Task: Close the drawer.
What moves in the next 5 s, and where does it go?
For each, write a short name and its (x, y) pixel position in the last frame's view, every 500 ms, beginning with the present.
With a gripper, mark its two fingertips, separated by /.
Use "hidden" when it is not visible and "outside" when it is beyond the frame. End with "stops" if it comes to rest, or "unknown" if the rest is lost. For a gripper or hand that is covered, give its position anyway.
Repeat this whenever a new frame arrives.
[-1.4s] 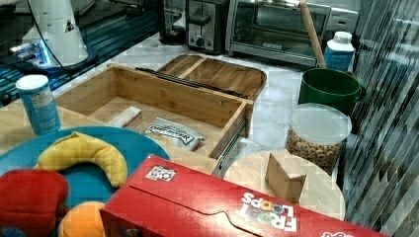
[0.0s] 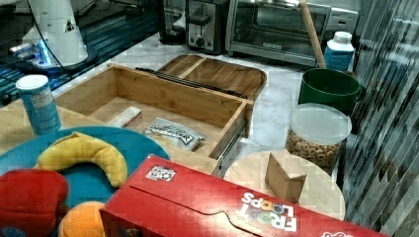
wooden drawer with black handle: (159, 118) (159, 118) (159, 118) (159, 118) (157, 120) (154, 122) (152, 124) (144, 131) (129, 144) (112, 159) (102, 168)
small white and red box: (126, 120) (126, 120) (126, 120) (126, 120) (123, 121) (121, 123) (118, 125) (109, 133) hidden hidden hidden
silver snack packet: (174, 134) (174, 134) (174, 134) (174, 134) (172, 136) (170, 138) (168, 140) hidden hidden hidden hidden
black robot gripper: outside outside outside (214, 73)/(216, 71) (208, 78)/(210, 77) (201, 84)/(203, 83) (194, 91)/(196, 90) (186, 99)/(189, 98) (173, 112)/(177, 110) (157, 127)/(160, 126) (147, 136)/(151, 135)

